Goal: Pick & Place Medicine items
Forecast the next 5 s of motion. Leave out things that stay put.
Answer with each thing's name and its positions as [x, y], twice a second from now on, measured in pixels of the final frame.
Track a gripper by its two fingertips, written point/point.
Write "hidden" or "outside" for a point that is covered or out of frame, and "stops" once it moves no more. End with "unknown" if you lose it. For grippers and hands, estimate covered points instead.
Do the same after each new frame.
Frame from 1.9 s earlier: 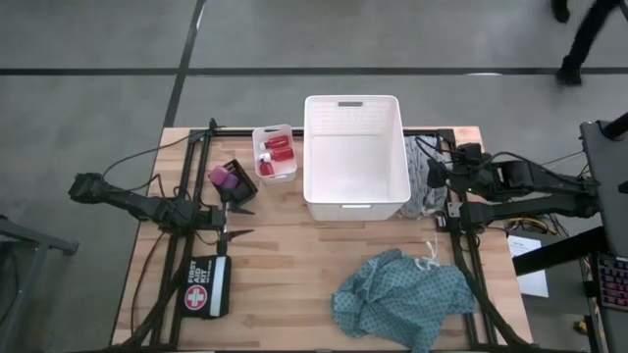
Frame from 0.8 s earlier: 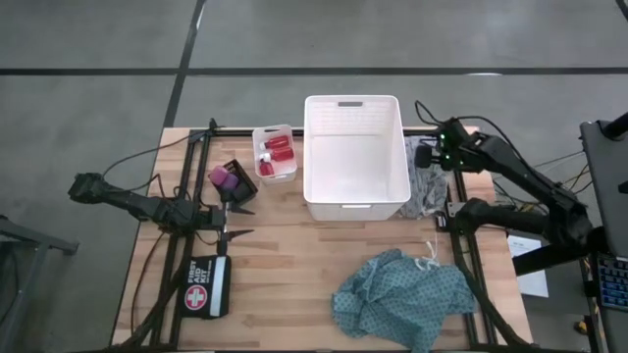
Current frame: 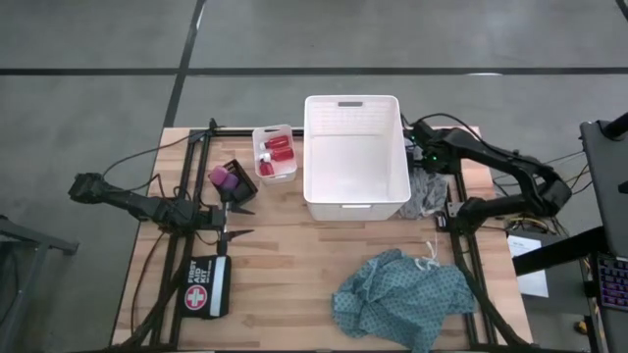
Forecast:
grey patterned hospital gown: [423, 176] [423, 179] [423, 179] [423, 180] [425, 180] [426, 180] [433, 163] [441, 140] [449, 113] [454, 101] [440, 110]
robot's right gripper: [409, 171]/[433, 173] [410, 180]/[434, 181] [409, 184]/[432, 184] [412, 183]/[427, 183] [420, 183]/[422, 183] [426, 182]/[427, 182] [432, 163]/[433, 163] [442, 147]/[443, 147] [446, 125]/[447, 125] [453, 103]/[454, 102] [437, 123]/[437, 122]

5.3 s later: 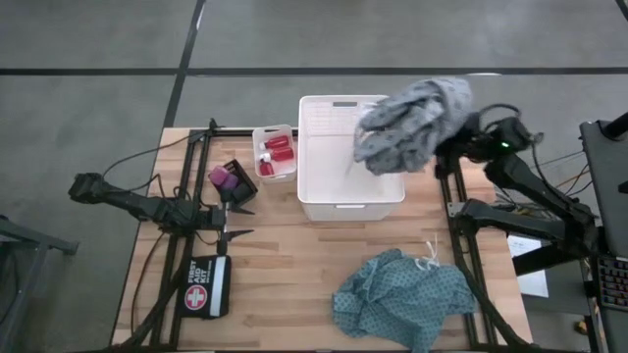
grey patterned hospital gown: [412, 126] [372, 126] [365, 140] [364, 142] [362, 144] [354, 151] [343, 163] stops
robot's right gripper: [410, 129]/[410, 127] [376, 133]/[376, 131] [372, 146]/[372, 144] [370, 148]/[371, 145] [369, 151]/[371, 146] [368, 152]/[372, 145] [369, 151]/[373, 142] [368, 153]/[370, 144] [375, 184]/[372, 170] [381, 206]/[377, 191] [384, 228]/[380, 213]

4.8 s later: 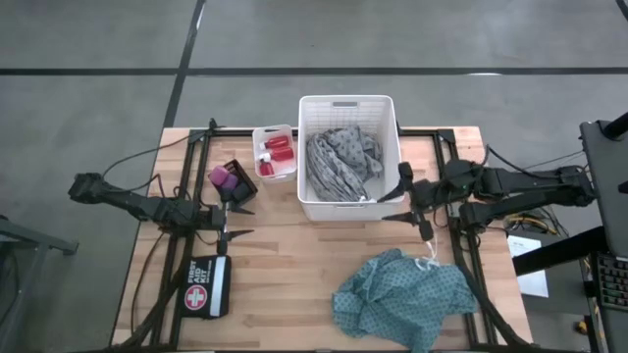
robot's right gripper: [383, 219]/[378, 204] [383, 244]/[380, 230] [397, 266]/[394, 253] [418, 287]/[418, 275] [424, 285]/[427, 273] [416, 277]/[425, 265] [419, 287]/[425, 267] [420, 289]/[425, 264] [420, 303]/[413, 275] [414, 299]/[406, 270] [411, 299]/[409, 271]

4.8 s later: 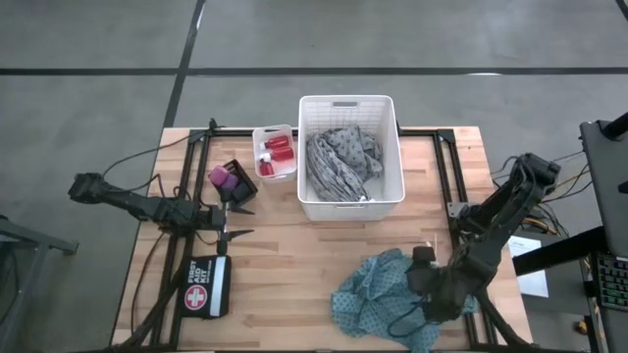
teal patterned hospital gown: [401, 298] [401, 298] [398, 298] [395, 298] [394, 298] [394, 298] [394, 297] [394, 297] [388, 294] [382, 289] [377, 282]
robot's right gripper: [413, 303]/[407, 274] [410, 298]/[408, 271] [404, 301]/[403, 273] [400, 301]/[402, 274] [400, 300]/[403, 273] [400, 299]/[403, 274] [401, 293]/[402, 282] [401, 290]/[401, 289] [401, 292]/[402, 290] [400, 276]/[400, 274] [401, 275]/[401, 273]

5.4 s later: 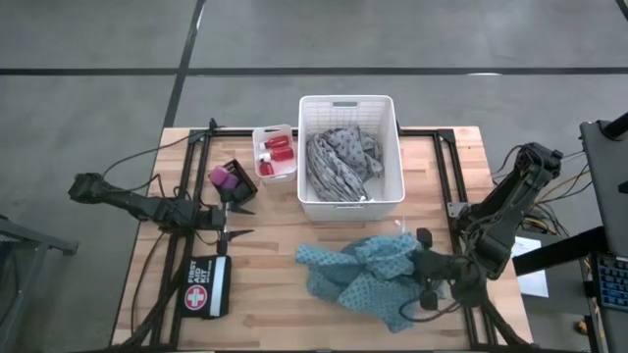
teal patterned hospital gown: [373, 277] [383, 260] [392, 248] [393, 251] [393, 251] [403, 230] [406, 204] [374, 162] [352, 129] [346, 118] [348, 142]
robot's right gripper: [392, 270]/[392, 268] [399, 258]/[398, 256] [419, 240]/[418, 238] [414, 247]/[413, 245] [407, 235]/[407, 233] [423, 230]/[423, 228] [418, 190]/[419, 188] [392, 127]/[393, 125] [351, 58]/[353, 57] [340, 34]/[342, 32] [329, 88]/[330, 87]

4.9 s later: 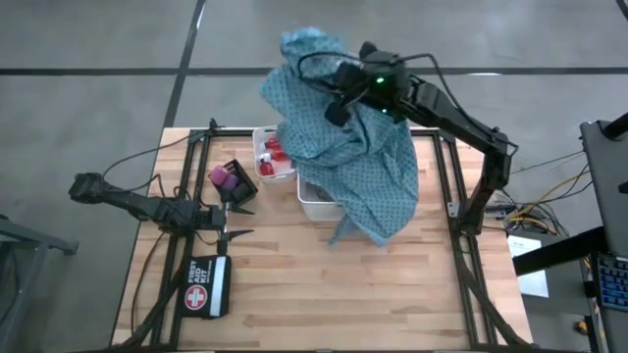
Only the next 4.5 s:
teal patterned hospital gown: [346, 137] [353, 163] [353, 172] stops
robot's right gripper: [328, 77]/[329, 76] [344, 125]/[345, 124] [348, 152]/[349, 151] [347, 158]/[347, 157] [345, 163]/[352, 155] [345, 148]/[353, 137] [358, 160]/[364, 145] [375, 202]/[385, 188] [383, 219]/[395, 207] [395, 237]/[403, 224]

